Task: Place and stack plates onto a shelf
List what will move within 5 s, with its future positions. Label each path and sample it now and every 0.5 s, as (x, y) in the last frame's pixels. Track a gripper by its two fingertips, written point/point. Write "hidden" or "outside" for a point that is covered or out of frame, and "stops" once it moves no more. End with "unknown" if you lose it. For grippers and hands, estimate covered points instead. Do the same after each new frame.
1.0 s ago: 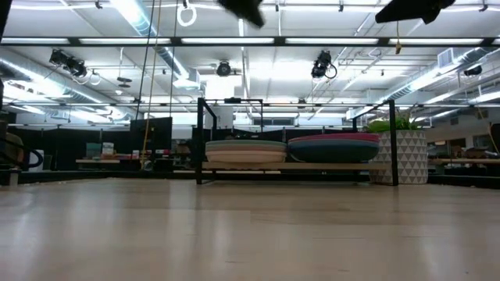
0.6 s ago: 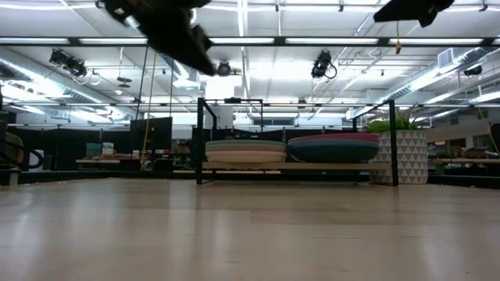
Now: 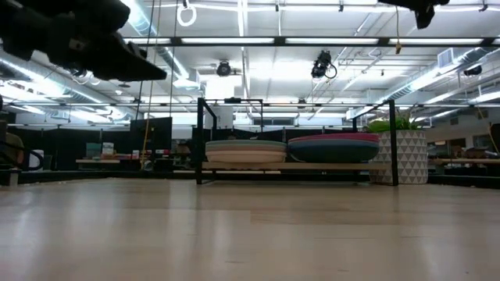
robot's left gripper: (167, 75)/(166, 75) (146, 79)/(145, 79) (139, 79)/(138, 79) (140, 72)/(139, 72) stops
robot's right gripper: outside (371, 19)/(371, 19) (369, 54)/(369, 54) (369, 80)/(369, 80) (369, 87)/(369, 87) stops

